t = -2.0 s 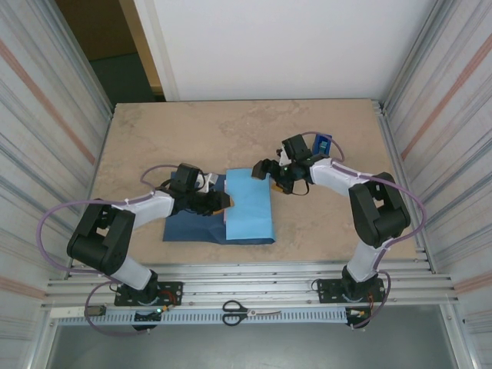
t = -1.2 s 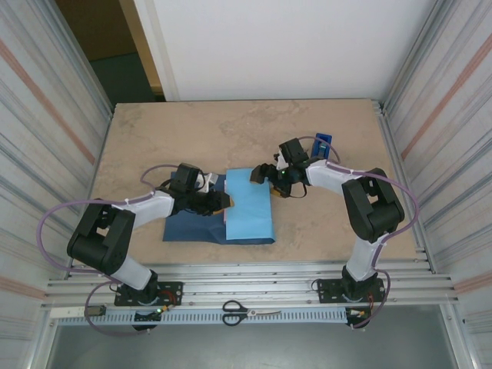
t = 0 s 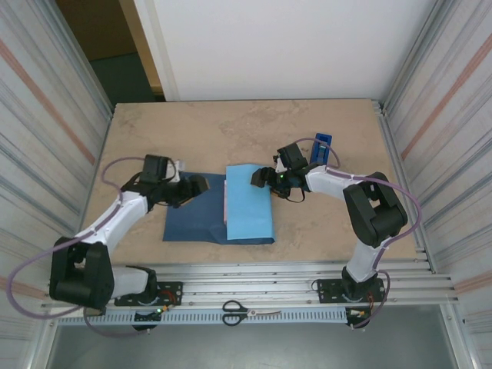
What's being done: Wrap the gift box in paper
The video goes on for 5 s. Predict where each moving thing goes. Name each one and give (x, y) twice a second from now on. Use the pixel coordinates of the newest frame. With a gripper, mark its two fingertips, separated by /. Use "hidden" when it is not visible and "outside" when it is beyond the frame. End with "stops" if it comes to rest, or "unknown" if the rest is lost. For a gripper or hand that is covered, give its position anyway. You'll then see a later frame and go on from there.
robot's left gripper: (193, 196)/(208, 188) (158, 215)/(174, 199) (171, 220)/(182, 207) (168, 219)/(180, 204) (171, 222)/(179, 210) (159, 224)/(174, 208) (168, 222)/(177, 210) (171, 219)/(180, 207) (170, 225)/(178, 214) (175, 221)/(178, 216) (175, 217)/(178, 212)

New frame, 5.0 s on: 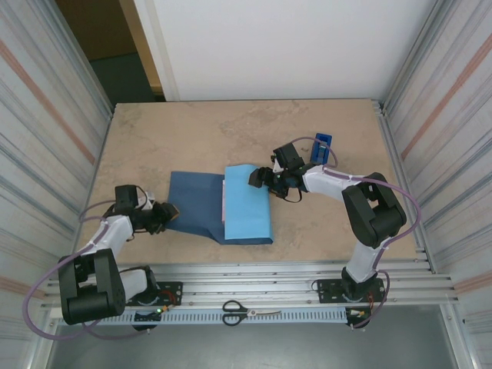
blue wrapping paper: (222, 204) (222, 204) (222, 204) (229, 203) (239, 202) (244, 201) (246, 202) stops
robot's left gripper: (175, 218)/(178, 213) (177, 213)/(178, 211) (179, 214)/(180, 212) (192, 201)/(192, 201) (220, 198)/(220, 198) (234, 198)/(234, 198) (246, 203)/(246, 203) (249, 208)/(249, 208) (250, 209)/(250, 209) (251, 208)/(256, 208) (253, 208)/(259, 208)
robot's right gripper: (251, 184)/(266, 191) (251, 184)/(266, 191) (251, 184)/(266, 191) (251, 184)/(266, 191) (251, 184)/(266, 191) (251, 184)/(266, 191) (251, 184)/(266, 191) (251, 184)/(266, 191) (251, 184)/(266, 191) (253, 183)/(269, 191) (264, 177)/(282, 187)

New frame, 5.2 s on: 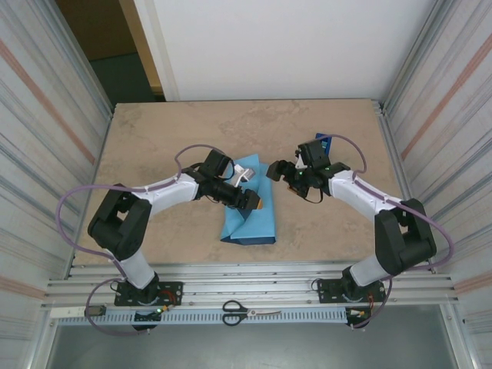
robot's left gripper: (253, 207)/(261, 208) (253, 207)/(264, 208) (253, 207)/(264, 208) (253, 207)/(265, 208) (253, 207)/(264, 208) (253, 207)/(264, 208) (234, 188)/(251, 190) (215, 209)/(236, 206) (218, 238)/(241, 242) (216, 226)/(232, 228) (220, 236)/(229, 236)
robot's right gripper: (269, 175)/(287, 186) (256, 181)/(274, 192) (259, 186)/(276, 194) (263, 188)/(279, 196) (255, 181)/(273, 190) (256, 189)/(269, 196) stops

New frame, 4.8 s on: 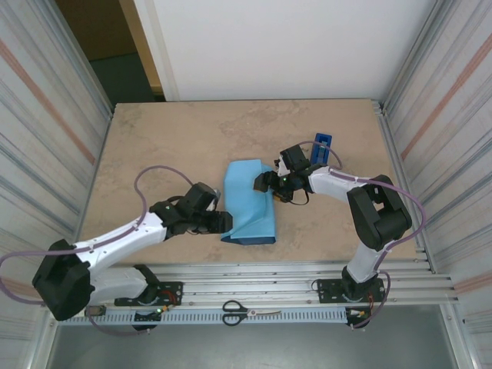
robot's left gripper: (217, 225)/(230, 224) (222, 245)/(230, 247) (208, 216)/(228, 210) (220, 200)/(242, 194) (224, 201)/(245, 198) (227, 200)/(245, 199) (227, 200)/(245, 199) (225, 199)/(247, 197) (228, 201)/(248, 198) stops

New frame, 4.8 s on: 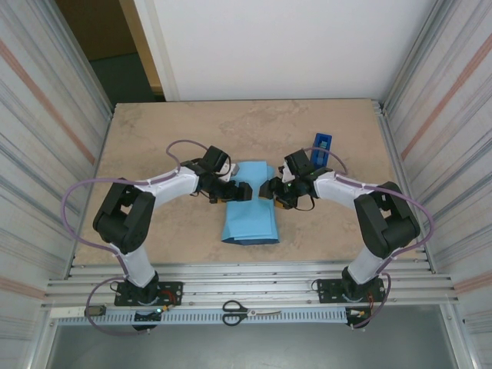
robot's right gripper: (259, 197)/(271, 203) (260, 197)/(270, 202) (255, 197)/(266, 203) (252, 197)/(266, 204) (255, 192)/(268, 199) (257, 193)/(267, 199) (257, 194)/(268, 199) (269, 183)/(282, 192) (322, 151)/(327, 156) (322, 154)/(325, 159) (320, 155)/(323, 159)

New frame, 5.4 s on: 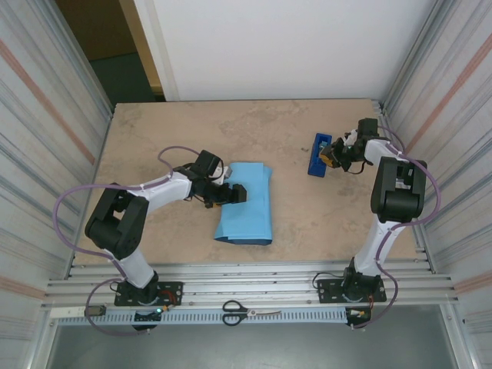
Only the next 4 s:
strip of clear tape: (320, 158) (320, 158) (320, 158) (321, 157) (319, 163) (318, 170) (317, 173) (317, 176) (318, 184)
robot's right gripper: (320, 156)/(322, 159) (320, 155)/(322, 158) (321, 156)/(322, 156) (321, 154)/(321, 155) (322, 153)/(323, 154) (316, 174)/(316, 175) (315, 178)/(315, 179) (317, 177)/(318, 177) (317, 187)/(318, 188)

